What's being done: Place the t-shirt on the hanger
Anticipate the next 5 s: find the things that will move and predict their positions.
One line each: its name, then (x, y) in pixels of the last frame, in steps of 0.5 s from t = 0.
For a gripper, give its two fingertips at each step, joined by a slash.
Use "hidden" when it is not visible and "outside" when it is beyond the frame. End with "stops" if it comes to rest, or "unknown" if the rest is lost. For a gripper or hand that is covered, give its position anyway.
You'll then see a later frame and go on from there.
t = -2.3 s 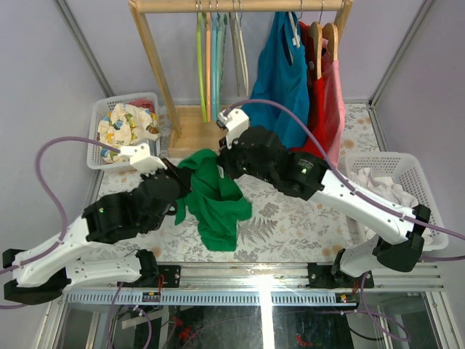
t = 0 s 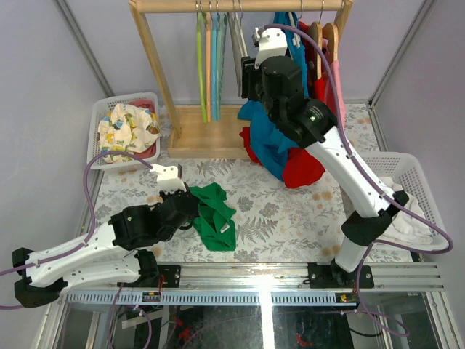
cream hanger: (243, 52) (243, 52) (246, 52) (254, 49) (262, 48) (290, 96) (289, 176) (279, 213) (269, 219) (260, 213) (254, 208)
robot's left gripper: (197, 199)/(197, 199) (196, 199)/(196, 199) (196, 197)/(196, 197) (196, 196)/(197, 196) (196, 196)/(196, 196) (197, 196)/(197, 196) (199, 190)/(199, 190) (200, 183)/(200, 183) (203, 183)/(203, 183) (207, 183)/(207, 183) (211, 179)/(211, 179)
robot's right gripper: (246, 76)/(262, 74) (248, 72)/(259, 70) (250, 69)/(250, 69) (258, 67)/(258, 67) (268, 64)/(269, 64) (303, 118)/(303, 118) (317, 203)/(317, 203) (308, 238)/(308, 238) (296, 237)/(296, 236) (284, 226)/(284, 226) (278, 224)/(278, 224)

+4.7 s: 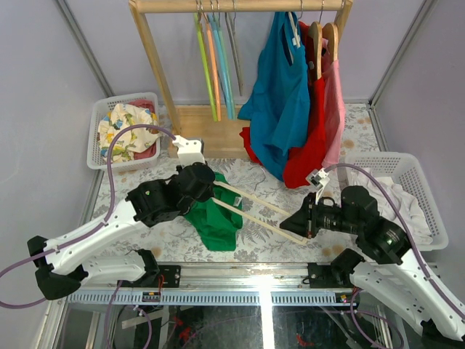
green t-shirt: (213, 212) (214, 208) (213, 201) (213, 197) (219, 199) (224, 197) (226, 193) (230, 190) (235, 187) (241, 185) (242, 182)
cream hanger: (256, 210) (253, 207) (247, 197) (244, 188) (245, 187) (246, 184) (253, 185) (261, 186) (270, 185) (278, 184) (282, 184)
robot's left gripper: (209, 181)/(209, 181) (213, 177)/(213, 177) (221, 164)/(221, 164) (235, 165)/(235, 165) (249, 174)/(249, 174) (265, 187)/(265, 187) (259, 185)/(267, 191) (227, 171)/(237, 178) (192, 183)/(203, 184) (194, 186)/(208, 188) (200, 175)/(203, 175)
robot's right gripper: (280, 224)/(280, 224) (278, 223)/(278, 223) (275, 219)/(275, 219) (270, 205)/(270, 205) (296, 200)/(296, 200) (274, 203)/(274, 203) (279, 205)/(280, 204) (287, 211)/(287, 211) (305, 210)/(305, 210) (308, 211)/(308, 211) (309, 212)/(309, 212)

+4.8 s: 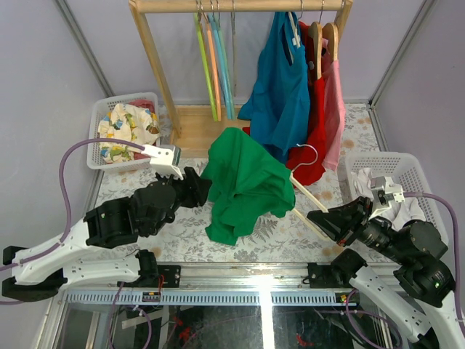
green t-shirt: (245, 183) (235, 180) (225, 176) (221, 172) (226, 177) (238, 191) (250, 196) (249, 195) (248, 194) stops
cream hanger: (283, 183) (282, 184) (281, 185) (276, 188) (275, 196) (283, 196) (290, 188) (288, 187) (287, 186) (286, 186) (286, 182)
robot's left gripper: (197, 180)/(210, 181) (197, 163)/(197, 163) (184, 126)/(184, 126) (194, 100)/(194, 100) (186, 91)/(186, 91) (174, 115)/(185, 113) (186, 134)/(202, 133) (207, 151)/(223, 157) (221, 146)/(222, 146) (223, 126)/(223, 126) (240, 127)/(240, 127)
robot's right gripper: (308, 212)/(308, 212) (311, 211)/(311, 211) (316, 216)/(316, 216) (312, 225)/(312, 225) (316, 235)/(316, 235) (325, 233)/(326, 232) (320, 220)/(320, 220) (317, 220)/(317, 220) (316, 220)/(316, 219) (316, 221)/(316, 221) (315, 216)/(315, 216)

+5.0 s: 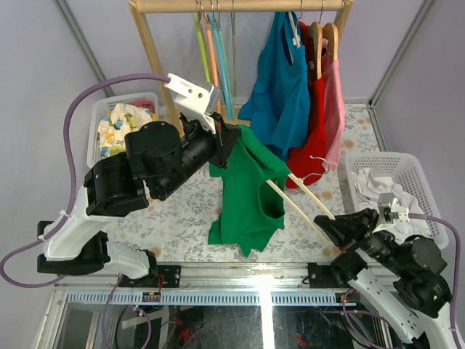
green t-shirt: (247, 191) (253, 184) (252, 180) (247, 177) (249, 177) (250, 178) (249, 183) (246, 175) (244, 170) stops
cream hanger: (286, 182) (291, 177) (291, 172) (288, 169) (288, 168) (288, 173) (288, 176) (280, 162) (275, 153) stops
robot's left gripper: (240, 127)/(240, 127) (229, 123)/(229, 123) (218, 116)/(218, 116) (217, 114)/(217, 114) (221, 117)/(222, 117) (205, 115)/(216, 119) (187, 116)/(208, 126) (235, 156)/(254, 168) (246, 154)/(269, 165) (245, 137)/(263, 143) (257, 140)/(265, 142)
robot's right gripper: (315, 216)/(315, 216) (330, 217)/(330, 217) (333, 212)/(333, 212) (333, 205)/(333, 205) (328, 206)/(328, 205) (325, 209)/(325, 209) (323, 210)/(323, 210) (302, 189)/(302, 188) (301, 187)/(301, 186) (305, 189)/(305, 189) (304, 191)/(304, 190)

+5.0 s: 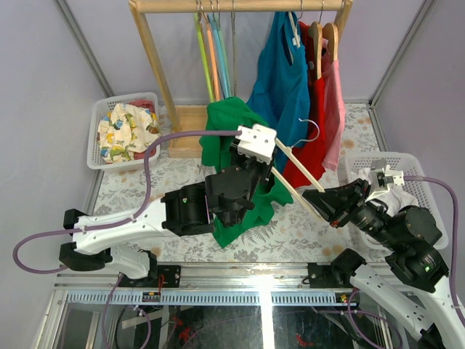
green t-shirt: (243, 171) (243, 170) (242, 169) (241, 169) (238, 190) (234, 206) (223, 225) (218, 236) (221, 237) (223, 240) (223, 242)
cream hanger: (276, 156) (276, 155) (275, 153) (273, 152) (272, 182) (270, 207) (262, 226) (258, 242) (260, 242) (262, 245) (261, 246)
robot's left gripper: (256, 140)/(266, 143) (262, 141)/(262, 141) (283, 151)/(283, 151) (285, 152)/(300, 161) (238, 152)/(254, 165) (230, 154)/(250, 174) (233, 180)/(248, 203) (238, 204)/(248, 224) (241, 216)/(247, 229) (250, 226)/(251, 229) (261, 233)/(261, 233)
robot's right gripper: (304, 191)/(304, 190) (304, 190)/(304, 190) (302, 188)/(302, 187) (298, 186)/(298, 186) (302, 209)/(302, 208) (307, 232)/(307, 232) (301, 243)/(301, 243) (301, 255)/(301, 255) stops

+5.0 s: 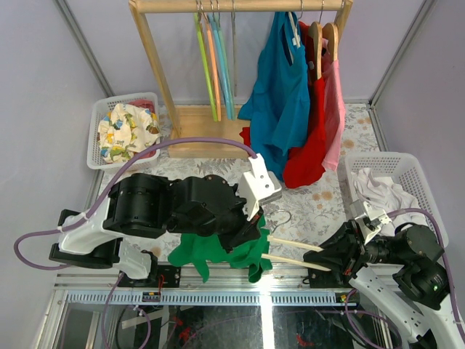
green t-shirt: (223, 242) (223, 240) (223, 238) (224, 239) (224, 241) (222, 241) (222, 261) (222, 266) stops
cream hanger: (261, 246) (262, 244) (262, 242) (263, 246) (263, 249) (260, 247) (245, 281) (243, 297) stops
robot's left gripper: (262, 234)/(262, 234) (262, 226)/(270, 243) (255, 217)/(265, 239) (249, 216)/(260, 237) (256, 232)/(264, 246) (253, 233)/(259, 243) (230, 225)/(230, 225) (225, 225)/(225, 225) (215, 231)/(221, 236) (213, 246)/(218, 250) (212, 250)/(217, 252)
robot's right gripper: (304, 255)/(304, 254) (304, 249)/(304, 249) (306, 254)/(306, 254) (307, 260)/(307, 259) (308, 260)/(308, 260) (305, 258)/(304, 256) (299, 222)/(304, 212) (281, 233)/(287, 229) (276, 256)/(280, 254) (263, 302)/(266, 293) (252, 289)/(256, 280)

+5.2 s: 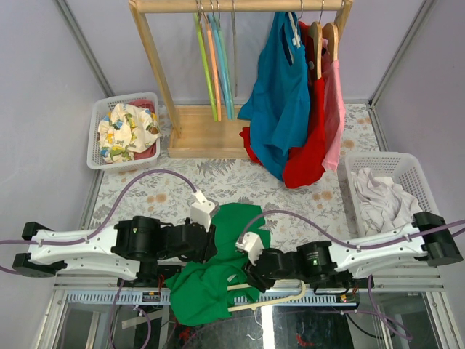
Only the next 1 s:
robot's left gripper: (212, 249)/(216, 252) (204, 234)/(209, 236) (202, 235)/(207, 237)

